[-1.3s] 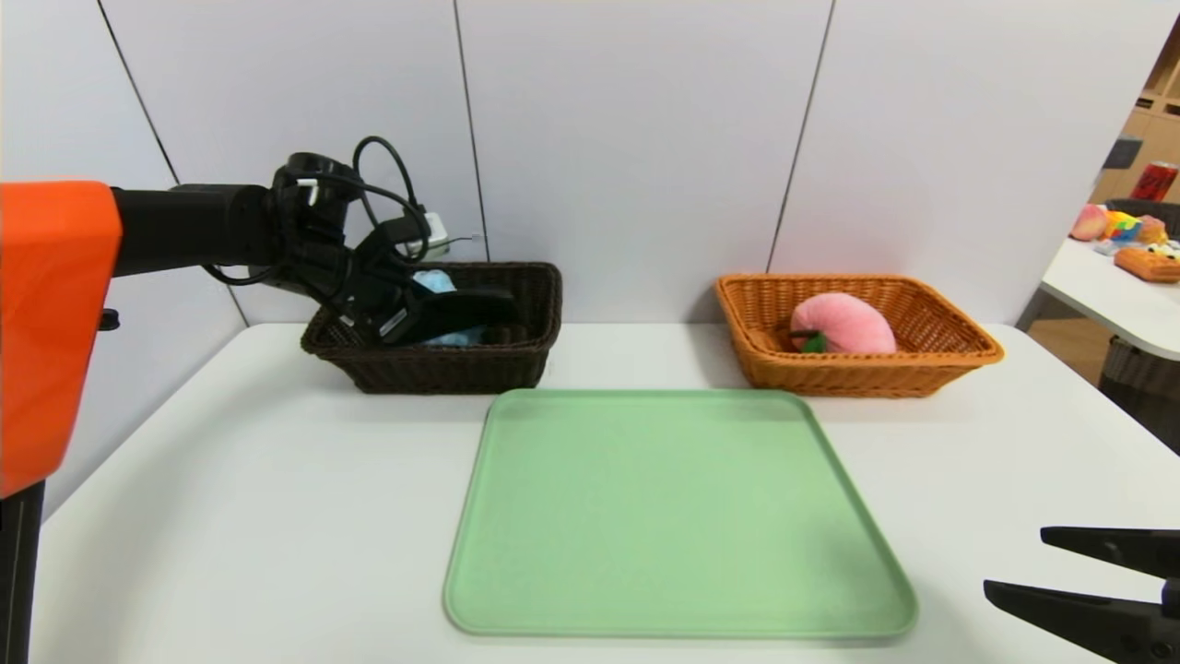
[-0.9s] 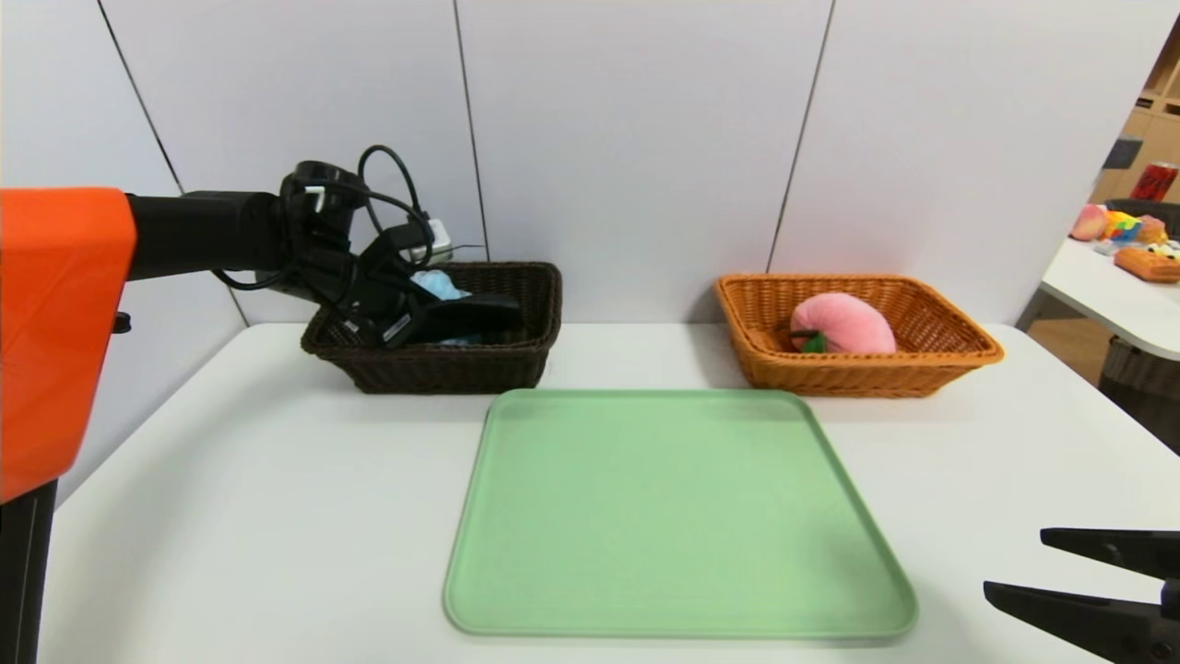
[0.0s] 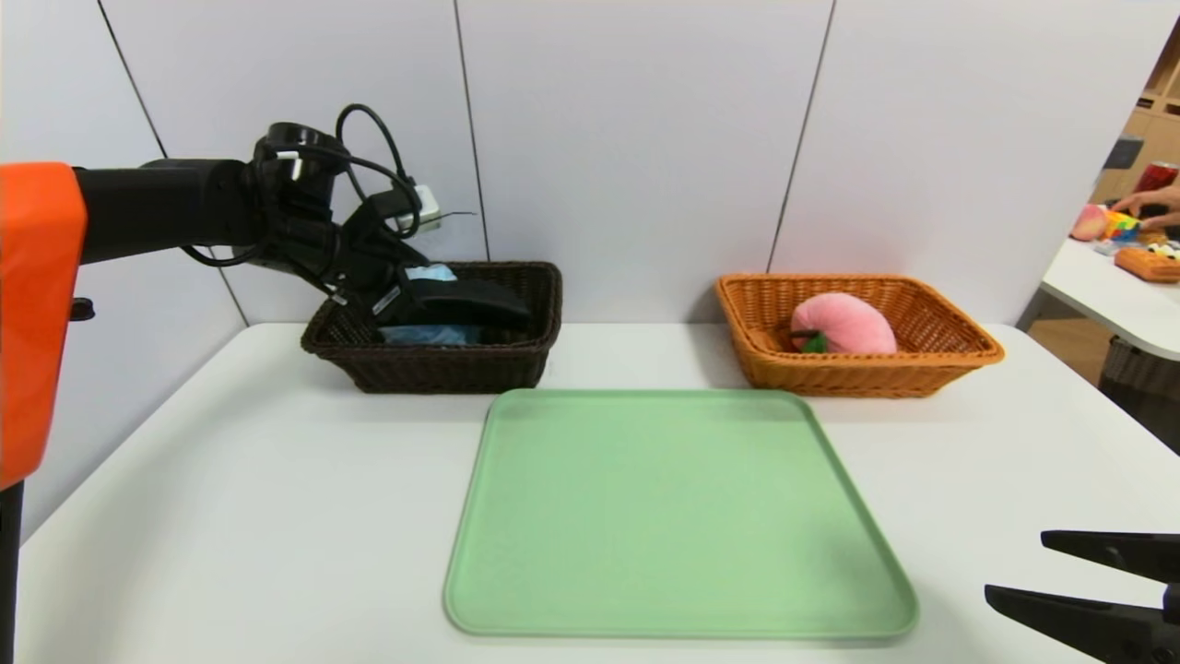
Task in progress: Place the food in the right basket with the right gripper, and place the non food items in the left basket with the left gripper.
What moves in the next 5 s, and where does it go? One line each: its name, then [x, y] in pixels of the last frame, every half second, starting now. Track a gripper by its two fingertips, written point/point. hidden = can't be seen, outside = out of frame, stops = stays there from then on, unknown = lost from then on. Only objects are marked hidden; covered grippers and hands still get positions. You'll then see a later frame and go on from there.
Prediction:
robot's left gripper: [423, 269]/[446, 317] [412, 241]/[440, 296] [385, 206]/[423, 263] [321, 169]/[387, 209] [241, 278]/[330, 301] [122, 415]/[244, 427] [22, 527]/[157, 542] outside outside outside outside
robot's right gripper: [1007, 605]/[1062, 549] [1008, 606]/[1063, 550] [1008, 604]/[1063, 547] [1012, 598]/[1065, 540] [1020, 614]/[1070, 548] [1059, 643]/[1112, 567] [1137, 619]/outside outside stops

